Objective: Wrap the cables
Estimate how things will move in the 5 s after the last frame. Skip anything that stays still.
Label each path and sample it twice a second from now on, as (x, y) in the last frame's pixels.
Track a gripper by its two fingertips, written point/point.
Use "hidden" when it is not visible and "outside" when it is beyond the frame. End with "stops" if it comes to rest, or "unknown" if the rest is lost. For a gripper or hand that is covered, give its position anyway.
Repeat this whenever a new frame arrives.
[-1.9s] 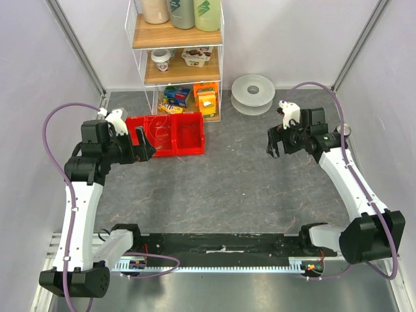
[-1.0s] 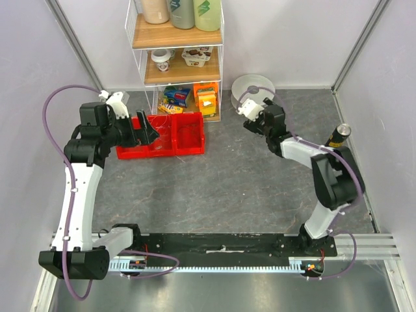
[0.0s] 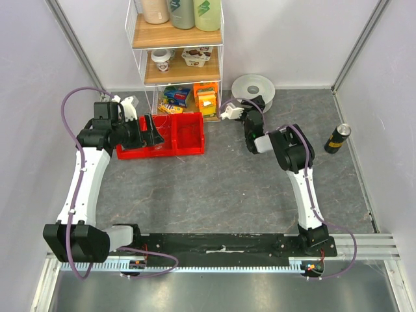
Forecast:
white spool: (253, 94) (254, 93) (255, 106) (252, 138) (231, 172) (222, 186) (222, 198) (222, 201) stops
robot's left gripper: (144, 144)/(163, 140) (144, 144)/(163, 140) (145, 144)/(163, 141) (145, 144)/(164, 141) (145, 144)/(164, 141) (145, 144)/(164, 141) (147, 144)/(165, 142) (149, 144)/(166, 143) (151, 142)/(168, 142) (154, 122)/(170, 128) (173, 123)/(181, 134)
robot's right gripper: (255, 106)/(259, 95) (258, 99)/(258, 98) (261, 113)/(261, 113) (262, 145)/(262, 145) (241, 181)/(241, 181) (233, 197)/(232, 194) (225, 219)/(223, 209) (212, 232)/(213, 217) (184, 234)/(184, 214) (201, 161)/(215, 138) (221, 130)/(239, 117)

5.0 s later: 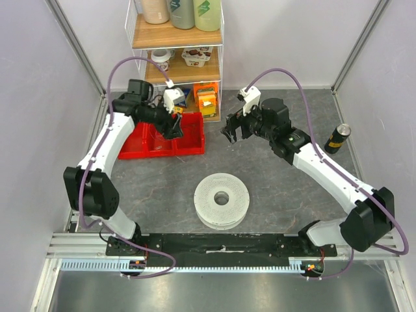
thin dark cable: (188, 134) (188, 134) (188, 134) (188, 132) (188, 124) (192, 111) (204, 101) (217, 112) (223, 122) (224, 122) (243, 118)
robot's left gripper: (175, 123)/(183, 135) (187, 123)/(192, 133) (190, 128)/(192, 134) (190, 129)/(190, 129) (187, 102)/(187, 102) (186, 81)/(186, 81) (195, 71)/(195, 71) (211, 83)/(211, 83) (217, 91)/(217, 91) (215, 90)/(215, 90) (213, 101)/(218, 107)
robot's right gripper: (222, 130)/(239, 118) (223, 128)/(239, 118) (228, 122)/(244, 113) (230, 119)/(247, 111) (229, 120)/(245, 111) (229, 120)/(244, 111) (233, 115)/(248, 101) (227, 133)/(238, 111) (220, 129)/(227, 115) (228, 106)/(228, 106) (248, 79)/(248, 79)

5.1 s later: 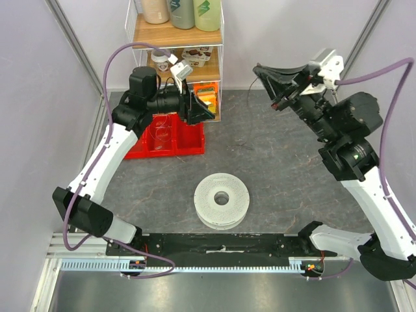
thin dark cable: (248, 117) (273, 118) (247, 102) (250, 100) (263, 96) (258, 88) (253, 84) (253, 82) (252, 87) (253, 129) (263, 160)
robot's left gripper: (208, 107)/(214, 116) (207, 133)/(213, 143) (227, 158)/(230, 162) (231, 159)/(231, 159) (189, 149)/(189, 149) (150, 154)/(150, 154) (144, 155)/(144, 155) (143, 156)/(143, 156) (143, 156)/(143, 156) (141, 135)/(141, 135) (184, 125)/(184, 125)
robot's right gripper: (256, 66)/(256, 66) (268, 39)/(268, 39) (268, 21)/(268, 21) (269, 16)/(269, 16) outside outside outside outside outside (330, 70)/(330, 70) (331, 149)/(331, 149)

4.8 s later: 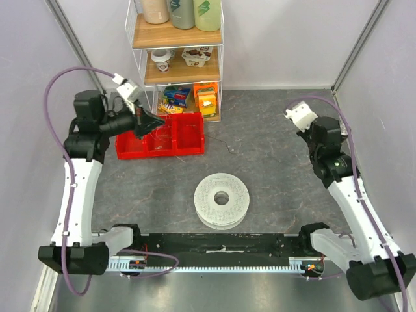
thin dark cable: (250, 148) (270, 173) (261, 185) (258, 189) (258, 189) (258, 189) (258, 189) (258, 189) (258, 187) (256, 185) (256, 184)
robot's left gripper: (165, 121)/(165, 121) (215, 138)/(215, 138) (225, 147)/(225, 147) (226, 151)/(226, 151) (225, 151)/(225, 152) (214, 150)/(215, 158) (219, 155)/(220, 161) (221, 158)/(221, 158) (220, 147)/(220, 147) (219, 141)/(219, 141) (218, 141)/(218, 141)
robot's right gripper: (323, 130)/(323, 130) (309, 170)/(328, 156) (278, 146)/(291, 126) (239, 159)/(243, 139) (232, 155)/(232, 155) (233, 156)/(233, 156) (232, 156)/(232, 156) (232, 156)/(232, 156) (230, 158)/(230, 158) (237, 162)/(245, 137) (229, 155)/(238, 129)

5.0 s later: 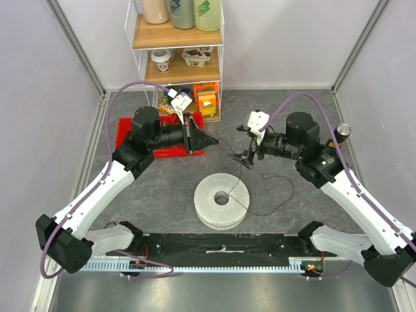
white spool: (222, 201) (222, 201) (222, 201) (222, 201) (222, 201) (222, 201) (222, 201) (221, 194) (214, 177) (211, 178) (212, 185)
thin dark cable: (256, 184) (256, 181) (256, 180) (256, 179) (262, 175) (268, 172) (270, 172) (269, 174) (267, 177) (264, 182) (261, 186)
robot's left gripper: (218, 141)/(218, 141) (219, 137)/(219, 137) (219, 135)/(219, 135) (219, 134)/(219, 134) (197, 132)/(206, 135) (190, 181)/(201, 179) (200, 193)/(208, 192) (210, 187)/(210, 187) (201, 165)/(201, 165) (201, 184)/(201, 184) (203, 191)/(203, 191)
robot's right gripper: (228, 155)/(236, 130) (221, 152)/(226, 136) (223, 145)/(226, 137) (224, 140)/(224, 140) (238, 132)/(238, 132) (266, 127)/(266, 127) (268, 130)/(268, 130) (266, 132)/(266, 132) (260, 140)/(260, 140) (244, 162)/(244, 162) (233, 176)/(233, 176)

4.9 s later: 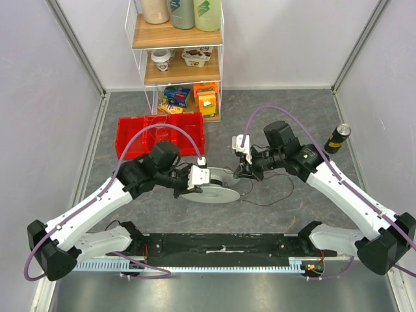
white spool: (211, 185) (215, 187) (214, 188) (214, 189) (214, 189) (214, 189) (214, 189) (215, 194) (210, 191) (211, 188) (214, 187)
thin dark cable: (262, 186) (259, 188) (255, 191) (253, 192) (251, 193) stops
robot's left gripper: (203, 191)/(203, 191) (207, 191)/(207, 191) (207, 181)/(207, 196) (197, 164)/(200, 177) (206, 172)/(208, 183) (210, 173)/(212, 180) (212, 175)/(213, 179) (213, 177)/(213, 177) (209, 177)/(209, 177) (209, 176)/(209, 176) (214, 178)/(214, 178)
robot's right gripper: (234, 176)/(234, 176) (226, 179)/(226, 179) (225, 179)/(225, 179) (221, 181)/(221, 181) (221, 181)/(221, 181) (220, 180)/(220, 180) (221, 180)/(221, 180) (221, 180)/(221, 180) (225, 184)/(227, 170) (226, 184)/(227, 164) (219, 180)/(219, 167)

